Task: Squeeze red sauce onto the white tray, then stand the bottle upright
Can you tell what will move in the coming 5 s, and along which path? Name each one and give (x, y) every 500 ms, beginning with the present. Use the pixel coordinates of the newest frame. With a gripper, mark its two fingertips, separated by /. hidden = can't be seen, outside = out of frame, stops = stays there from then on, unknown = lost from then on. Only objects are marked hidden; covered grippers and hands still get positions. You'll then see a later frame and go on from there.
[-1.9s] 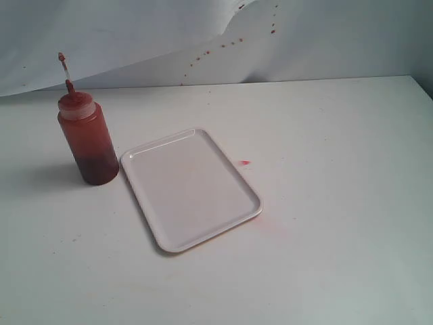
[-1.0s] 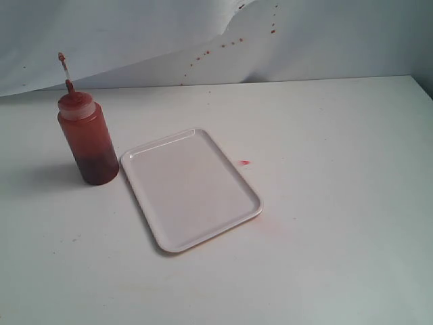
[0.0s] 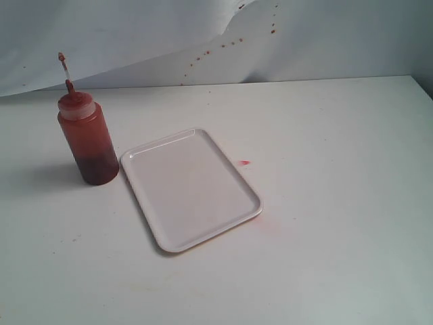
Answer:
robot's left gripper: outside outside outside outside (15, 169)/(15, 169) (20, 173)/(20, 173) (19, 174)/(23, 173) outside/(53, 170) (58, 161)/(108, 168) (74, 155)/(120, 161) (87, 150)/(130, 159)

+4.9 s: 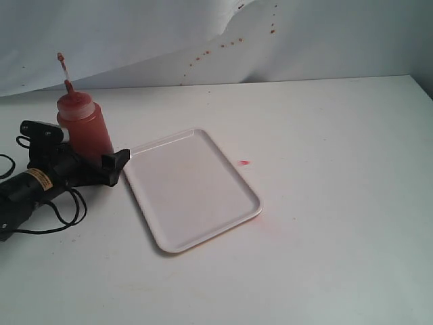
red sauce squeeze bottle: (87, 137) (87, 137) (87, 137) (87, 137) (88, 136) (76, 126) (55, 105) (39, 76) (66, 71) (100, 60) (104, 64)
robot's left gripper: (85, 145)/(128, 154) (88, 152)/(131, 161) (88, 152)/(130, 160) (87, 152)/(130, 160) (94, 153)/(123, 158) (94, 152)/(123, 158) (58, 122)/(93, 126) (47, 88)/(87, 106) (66, 97)/(103, 125) (44, 52)/(68, 101) (64, 1)/(54, 56)
robot's right gripper: outside outside outside outside outside outside outside outside outside outside (313, 59)/(313, 59)

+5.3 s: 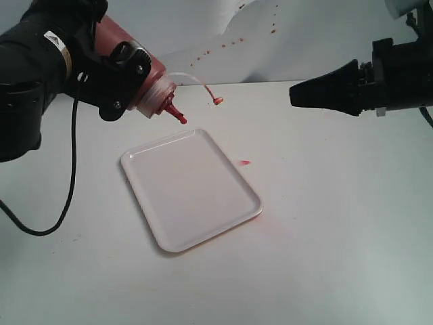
red sauce squeeze bottle: (129, 65) (124, 73) (119, 70) (116, 70) (125, 73) (134, 77) (135, 76) (136, 73) (137, 75) stops
robot's left gripper: outside/(67, 45) (98, 8)/(65, 46) (105, 11)/(68, 46) (106, 12)/(67, 45) (121, 19)/(82, 49) (133, 23)/(94, 52) stops
robot's right gripper: (290, 97)/(290, 97) (263, 100)/(269, 89) (210, 139)/(240, 88) (201, 124)/(238, 79) (170, 137)/(201, 93) (157, 126)/(187, 87) (160, 127)/(189, 93) (127, 123)/(156, 81) (133, 119)/(156, 89) (133, 119)/(156, 89) (134, 125)/(168, 82)

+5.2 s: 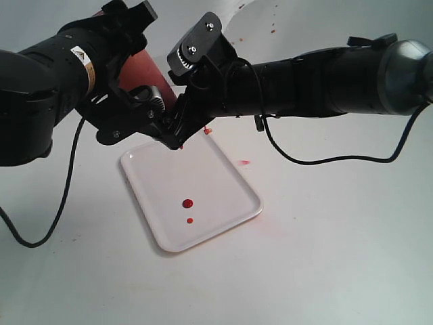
red sauce squeeze bottle: (139, 76) (140, 76) (141, 76) (141, 76) (141, 76) (141, 76) (141, 76) (141, 76) (141, 75) (137, 70) (130, 44)
robot's left gripper: (135, 23)/(95, 52) (137, 24)/(98, 53) (138, 23)/(98, 52) (138, 23)/(98, 52) (138, 23)/(98, 52) (138, 23)/(98, 52) (139, 24)/(99, 52) (139, 24)/(99, 52) (139, 24)/(99, 52) (118, 13)/(84, 49) (95, 16)/(92, 68)
robot's right gripper: (136, 125)/(171, 81) (137, 123)/(169, 83) (141, 118)/(164, 88) (141, 118)/(164, 88) (141, 118)/(164, 88) (141, 118)/(164, 88) (141, 118)/(164, 88) (141, 119)/(164, 89) (142, 130)/(172, 94) (178, 98)/(212, 56) (219, 31)/outside

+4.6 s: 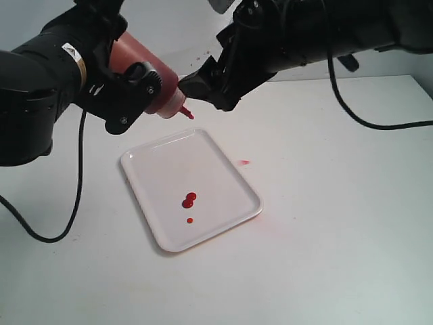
red sauce squeeze bottle: (136, 69) (128, 38) (60, 11) (22, 18) (25, 42) (40, 67) (58, 91) (77, 109) (81, 112) (76, 112) (81, 115)
robot's left gripper: (111, 12)/(82, 53) (93, 16)/(94, 69) outside/(58, 31) (14, 3)/(58, 29) (25, 41)/(56, 56) (44, 94)/(74, 101) (62, 117)/(90, 122) (81, 135)/(106, 142) (82, 135)/(107, 144) (76, 133)/(102, 142) (81, 135)/(106, 145)
robot's right gripper: (183, 88)/(218, 45) (235, 15)/outside (287, 33)/outside (245, 30)/(298, 19) (141, 71)/(198, 39) (101, 80)/(159, 57) (112, 134)/(161, 113) (77, 109)/(125, 96) (67, 119)/(106, 104) (84, 117)/(86, 116) (89, 123)/(89, 123)

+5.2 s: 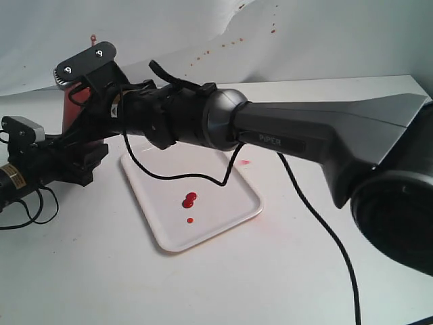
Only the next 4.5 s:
red sauce squeeze bottle: (84, 116) (85, 116) (88, 118) (89, 118) (91, 120) (80, 122) (81, 128) (83, 133) stops
robot's left gripper: (82, 135)/(107, 146) (83, 136)/(108, 147) (85, 137)/(109, 149) (91, 134)/(114, 148) (91, 138)/(114, 151) (87, 132)/(112, 145) (87, 141)/(112, 153) (77, 137)/(114, 152) (42, 148)/(83, 159) (25, 133)/(61, 165)
robot's right gripper: (86, 112)/(86, 112) (94, 136)/(143, 107) (93, 124)/(142, 112) (84, 139)/(125, 113) (66, 129)/(105, 102) (64, 134)/(93, 109) (67, 143)/(96, 119) (69, 145)/(97, 122) (69, 147)/(100, 121) (63, 123)/(100, 101)

